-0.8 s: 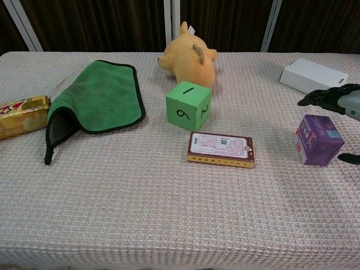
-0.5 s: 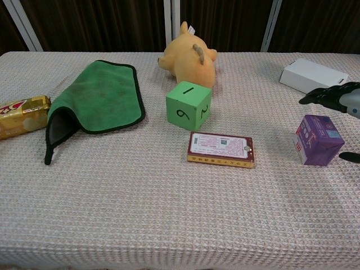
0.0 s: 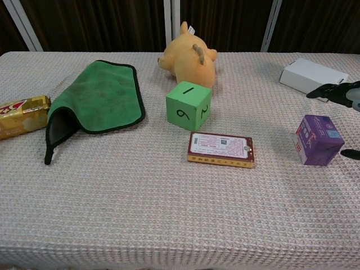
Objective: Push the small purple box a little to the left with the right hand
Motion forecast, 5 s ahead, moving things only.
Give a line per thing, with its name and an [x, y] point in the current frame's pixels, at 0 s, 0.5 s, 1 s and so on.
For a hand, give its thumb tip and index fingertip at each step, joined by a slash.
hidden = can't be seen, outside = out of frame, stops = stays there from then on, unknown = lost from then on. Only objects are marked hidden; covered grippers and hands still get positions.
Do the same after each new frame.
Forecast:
small purple box: [318, 140] [318, 140] [317, 140] [302, 133] [297, 132] [309, 139] [319, 141] [319, 141] [315, 139] [300, 133] [289, 131]
right robot hand: [340, 152]/[307, 96] [331, 154]/[308, 96] [322, 151]/[300, 93] [306, 143]/[285, 85] [301, 143]/[280, 85] [322, 156]/[297, 96] [340, 164]/[306, 100] [329, 159]/[290, 102] [315, 153]/[277, 103] [303, 143]/[276, 89] [296, 137]/[284, 81]

